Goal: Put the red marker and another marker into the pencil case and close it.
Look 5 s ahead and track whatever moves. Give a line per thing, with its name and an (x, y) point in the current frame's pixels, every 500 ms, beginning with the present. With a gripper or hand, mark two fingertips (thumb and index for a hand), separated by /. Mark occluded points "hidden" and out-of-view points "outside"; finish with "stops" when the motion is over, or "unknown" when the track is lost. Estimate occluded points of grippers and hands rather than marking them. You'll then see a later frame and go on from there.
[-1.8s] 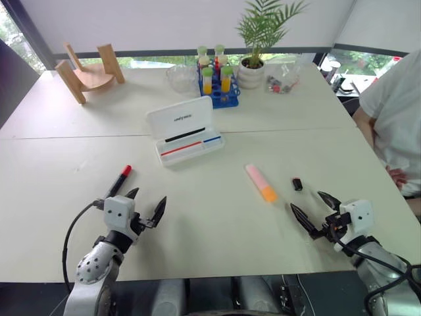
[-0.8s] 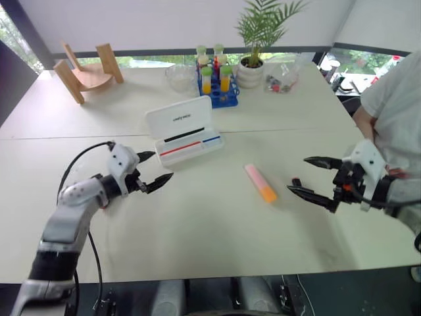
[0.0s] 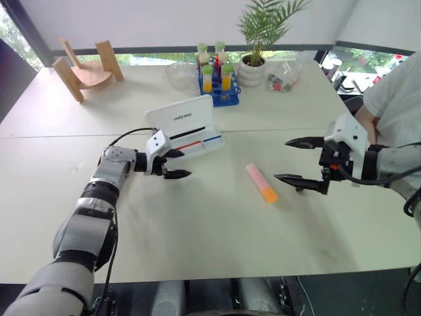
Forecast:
white plastic pencil case: (186, 132) (195, 150) (203, 170) stops
black marker with red cap: hidden hidden (114, 188) (114, 188) (114, 188) (111, 188) (169, 178) (205, 174) stops
left gripper: (184, 154)/(191, 173) (186, 176)/(190, 182) (190, 197)/(192, 202) (177, 185)/(178, 212) (146, 178)/(151, 196) (119, 175)/(124, 178) (179, 171)/(181, 177) (217, 168)/(216, 184) (196, 156)/(195, 187) (166, 150)/(170, 188) (152, 158)/(156, 199)
right gripper: (285, 144)/(274, 175) (285, 134)/(273, 166) (283, 131)/(271, 164) (281, 133)/(269, 166) (284, 133)/(271, 164) (288, 130)/(274, 161) (293, 130)/(278, 161) (297, 134)/(280, 165) (287, 151)/(271, 179) (271, 167)/(259, 187) (266, 174)/(259, 184)

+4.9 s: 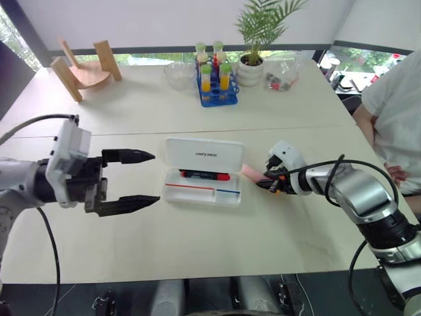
pink and orange highlighter: (262, 180) (230, 186) (186, 193) (190, 193) stops
small black eraser: hidden hidden hidden (294, 182) hidden hidden hidden hidden (294, 182) (295, 182) (274, 183)
left gripper: (155, 157)/(160, 198) (150, 163)/(151, 206) (148, 170)/(144, 215) (150, 165)/(146, 209) (154, 162)/(152, 205) (159, 161)/(158, 203) (161, 161)/(162, 204) (161, 160)/(163, 203) (161, 160)/(164, 201) stops
right gripper: (264, 174)/(256, 184) (232, 179)/(228, 191) (189, 185)/(188, 201) (201, 164)/(199, 188) (231, 159)/(226, 187) (255, 167)/(249, 195) (229, 182)/(227, 196) (213, 190)/(213, 195) (264, 174)/(254, 188) (300, 170)/(283, 185) (274, 178)/(265, 188)
human hand: (401, 167)/(401, 184) (400, 166)/(400, 183) (398, 164)/(397, 183) (397, 163)/(397, 182) (396, 163)/(396, 181) (394, 161)/(394, 180) (394, 160)/(393, 179) (396, 161)/(395, 181) outside (399, 165)/(399, 183) (399, 165)/(399, 183)

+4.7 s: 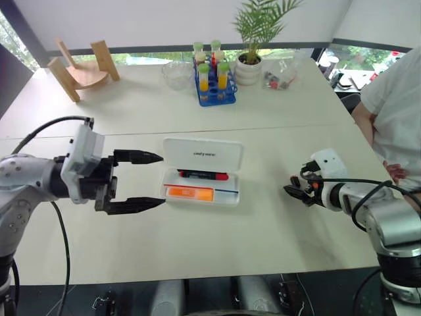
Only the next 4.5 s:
white plastic pencil case: (202, 172) (202, 172) (202, 172) (203, 173) (204, 174) (204, 174) (204, 176) (202, 185) stops
small black eraser: (295, 182) (260, 183) (234, 190) (227, 201) (226, 202) (226, 203) (226, 203) (226, 203) hidden hidden
left gripper: (164, 159)/(166, 200) (164, 158)/(165, 200) (163, 161)/(165, 203) (156, 158)/(160, 197) (142, 144)/(151, 174) (155, 137)/(159, 150) (174, 135)/(175, 138) (179, 158)/(180, 161) (185, 187)/(185, 190) (168, 171)/(169, 173)
right gripper: (300, 174)/(284, 187) (257, 180)/(253, 189) (229, 186)/(230, 195) (230, 176)/(231, 199) (248, 158)/(245, 188) (258, 150)/(253, 183) (266, 152)/(259, 185) (274, 160)/(265, 192) (276, 172)/(268, 203) (273, 172)/(265, 203)

